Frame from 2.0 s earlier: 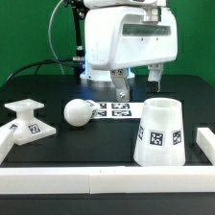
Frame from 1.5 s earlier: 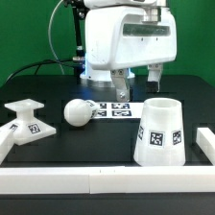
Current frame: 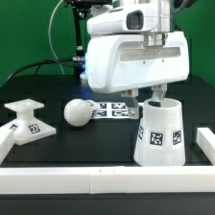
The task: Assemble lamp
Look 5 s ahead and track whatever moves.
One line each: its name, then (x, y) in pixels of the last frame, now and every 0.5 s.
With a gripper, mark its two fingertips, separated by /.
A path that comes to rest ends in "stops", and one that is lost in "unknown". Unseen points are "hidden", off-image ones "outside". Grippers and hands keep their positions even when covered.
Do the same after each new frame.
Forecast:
white lamp shade: (160, 132) (165, 116) (169, 103) (172, 100) (184, 96) (182, 101) (184, 103) stops
gripper: (136, 117)/(153, 113) (144, 114)/(145, 114) (164, 78)/(165, 78) (163, 80)/(165, 80) (173, 73)/(174, 73) (175, 85)/(176, 85) (179, 86)/(180, 86) (177, 87)/(182, 86) (154, 65)/(171, 64) (144, 60)/(162, 59) (89, 63)/(114, 59)

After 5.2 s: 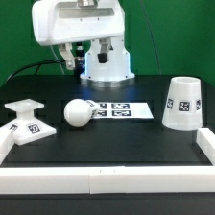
white lamp base: (27, 123) (27, 123) (27, 123) (27, 123) (27, 123) (27, 123) (27, 123) (30, 121) (50, 119) (111, 124) (115, 128)
gripper: (75, 67)/(101, 63) (57, 71)/(86, 66) (16, 85)/(48, 80) (2, 94)/(37, 90) outside/(31, 100) (5, 105)/(38, 99) (7, 108)/(39, 101) (11, 107)/(36, 102) (28, 99)/(55, 93) (92, 104)/(125, 100) (92, 108)/(125, 103)

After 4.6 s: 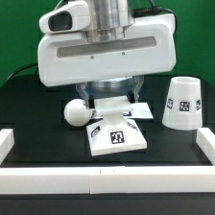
white lamp base: (116, 128) (115, 129) (175, 152) (186, 153) (190, 154) stops
gripper: (93, 106)/(126, 102) (95, 108)/(128, 105) (150, 131)/(185, 130) (172, 136)/(207, 134) (167, 136)/(212, 134) (145, 99)/(190, 96) (121, 92)/(166, 89) (83, 91)/(121, 89) (63, 93)/(98, 92) (50, 93)/(78, 94) (53, 95)/(80, 97)

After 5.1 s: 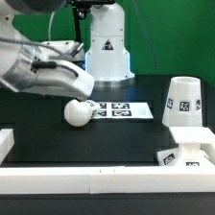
white light bulb: (81, 112) (81, 112) (81, 112) (83, 112) (96, 99) (110, 86) (124, 73) (158, 68) (189, 69) (193, 72) (199, 80)
gripper: (53, 96)/(80, 98) (56, 101)/(81, 104) (65, 109)/(90, 114) (68, 110)/(88, 114) (71, 99)/(92, 102) (79, 72)/(106, 71) (108, 64)/(139, 62) (128, 54)/(162, 50) (179, 57)/outside (174, 59)/outside (179, 64)/outside

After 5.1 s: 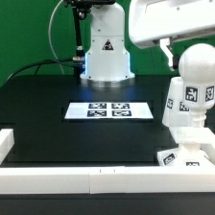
white light bulb: (200, 82) (201, 89) (199, 94) (196, 99) (194, 102) (192, 102) (190, 102) (193, 102) (195, 102) (197, 102) (195, 102)
gripper: (180, 66)/outside (183, 73)/outside (176, 78)/outside (177, 86)/outside (174, 87)/(213, 84) (168, 89)/outside (162, 84)/(211, 87) (170, 91)/outside (175, 92)/outside (182, 91)/(212, 94) (185, 91)/(205, 94)

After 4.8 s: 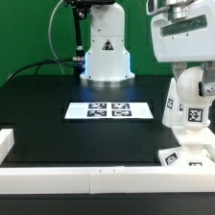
white light bulb: (196, 102) (192, 103) (192, 103) (192, 103) (192, 103) (193, 103) (195, 103) stops
gripper: (185, 91)/(205, 94) (176, 91)/(213, 93) (171, 91)/outside (172, 93)/(212, 92) (171, 91)/(209, 94) (183, 90)/(201, 97) (180, 91)/(203, 98) (173, 92)/outside (169, 96)/outside (173, 95)/(212, 98) (185, 95)/(207, 102)

